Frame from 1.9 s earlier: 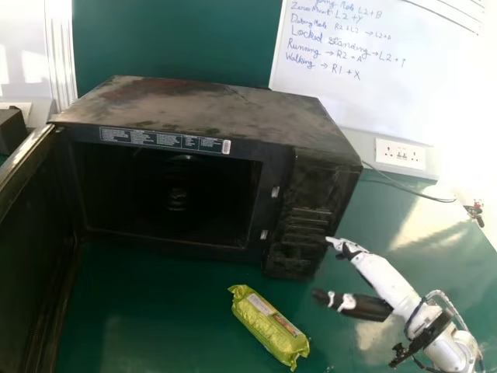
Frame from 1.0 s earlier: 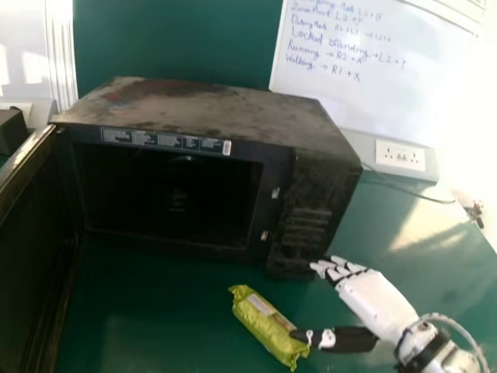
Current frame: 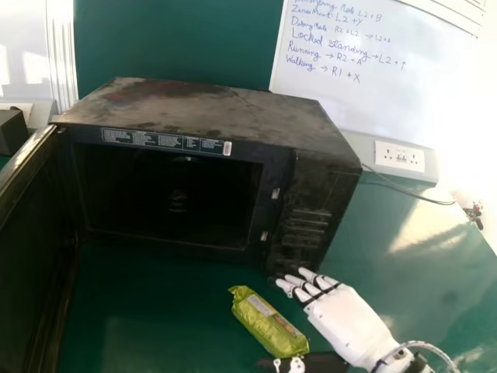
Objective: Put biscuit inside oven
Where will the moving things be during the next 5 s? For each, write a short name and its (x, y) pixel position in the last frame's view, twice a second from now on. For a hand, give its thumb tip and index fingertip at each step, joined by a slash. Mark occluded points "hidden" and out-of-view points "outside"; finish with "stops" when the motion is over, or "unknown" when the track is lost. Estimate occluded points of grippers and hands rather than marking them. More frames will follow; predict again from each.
right robot hand: (258, 363)/(269, 279) (249, 361)/(262, 280) (246, 350)/(260, 276) (250, 351)/(266, 283) (253, 352)/(271, 291) (248, 351)/(269, 291) (241, 349)/(264, 290) (240, 346)/(263, 291) (245, 346)/(264, 296) (251, 341)/(270, 301) (257, 332)/(278, 307)

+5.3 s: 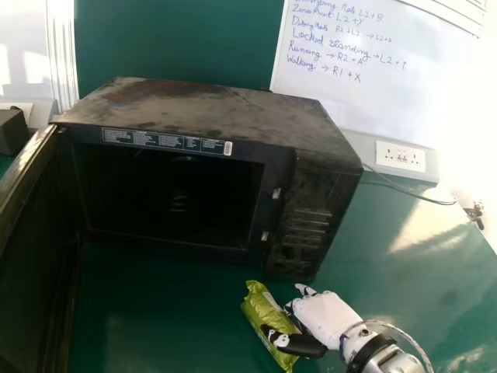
green biscuit packet: (271, 326) (270, 325) (259, 317) (243, 305) (225, 288) (204, 267) (183, 246) (176, 229) (178, 215) (180, 200) (182, 196)
right robot hand: (261, 327)/(283, 311) (260, 326)/(283, 310) (251, 318)/(274, 301) (238, 307)/(261, 288) (220, 290)/(244, 271) (198, 269)/(223, 251) (176, 248)/(202, 230) (168, 230)/(194, 214) (170, 214)/(194, 200) (171, 198)/(195, 187) (172, 192)/(196, 183)

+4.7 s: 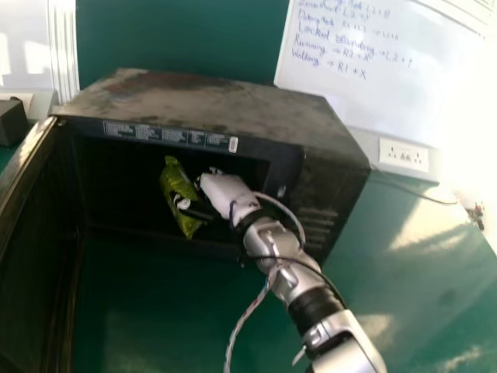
green biscuit packet: (181, 197) (183, 196) (186, 198) (190, 196) (193, 199) (193, 200) (193, 199) (192, 197) (175, 207) stops
right robot hand: (171, 194)/(195, 183) (172, 191)/(197, 183) (175, 194)/(200, 185) (179, 191)/(203, 183) (181, 194)/(205, 187) (181, 195)/(206, 189) (182, 193)/(206, 188) (182, 194)/(206, 187) (169, 200)/(194, 184) (166, 201)/(191, 184) (163, 202)/(188, 185)

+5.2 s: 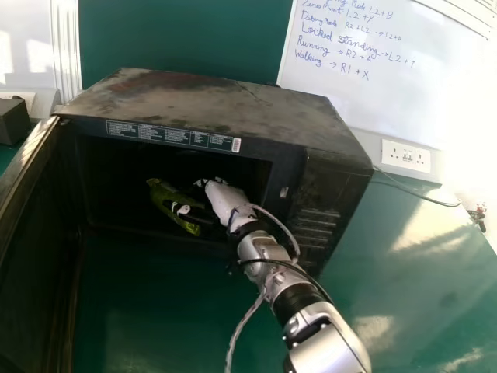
right robot hand: (162, 203)/(186, 185) (162, 202)/(183, 183) (170, 204)/(186, 180) (184, 220)/(196, 183) (216, 234)/(211, 202) (298, 225)/(260, 204) (381, 216)/(308, 207) (394, 218)/(325, 213) (413, 227)/(346, 227) (424, 240)/(359, 250) (432, 244)/(370, 254)

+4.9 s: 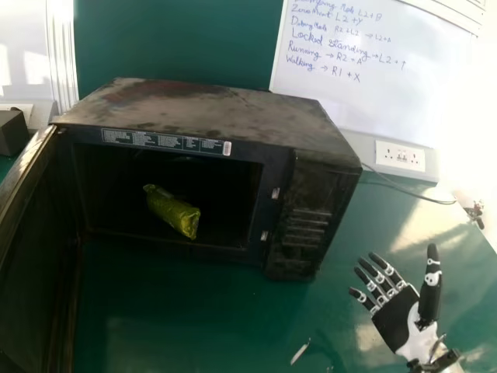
green biscuit packet: (172, 211) (172, 211) (172, 211) (172, 211) (172, 211) (172, 211) (172, 211) (177, 211) (180, 210) (182, 208) (185, 206)
black microwave door: (30, 272) (31, 273) (34, 274) (39, 276) (45, 276) (53, 277) (59, 277) (69, 277) (78, 275) (85, 272) (91, 268)
black microwave oven: (208, 177) (208, 177) (208, 177) (208, 177) (208, 177) (208, 177) (208, 177) (212, 178) (215, 179) (217, 178) (219, 177)
right robot hand: (433, 244)/(370, 253) (431, 246)/(370, 256) (430, 247)/(368, 257) (427, 248)/(365, 257) (424, 250)/(364, 256) (422, 248)/(363, 254) (419, 246)/(361, 253) (415, 247)/(360, 253) (412, 248)/(361, 253) stops
left robot hand: outside outside outside outside outside (31, 371)/(17, 338) (40, 371)/(24, 334) (57, 371)/(38, 325) (73, 371)/(52, 314) (85, 371)/(62, 303) (95, 371)/(72, 290)

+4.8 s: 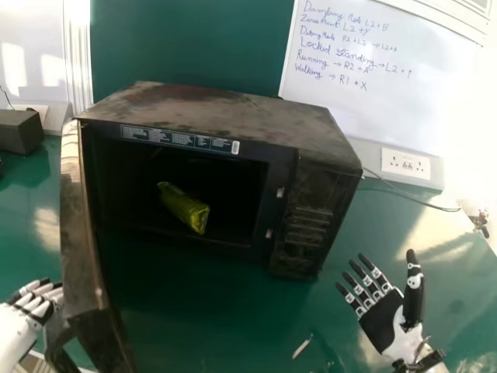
green biscuit packet: (184, 207) (185, 204) (184, 202) (186, 202) (188, 201) (188, 199) (187, 196) (185, 194) hidden hidden hidden
black microwave door: (89, 270) (95, 265) (106, 258) (109, 257) (112, 254) (121, 247) (135, 233) (147, 219) (149, 216) stops
left robot hand: (92, 371)/(69, 294) (101, 371)/(77, 284) (109, 369)/(95, 278) (107, 366)/(98, 275) (107, 360)/(100, 270) (111, 347)/(111, 263) (113, 338)/(116, 259) (113, 329)/(117, 255) (118, 321)/(123, 249) (124, 315)/(130, 241) (128, 305)/(135, 231)

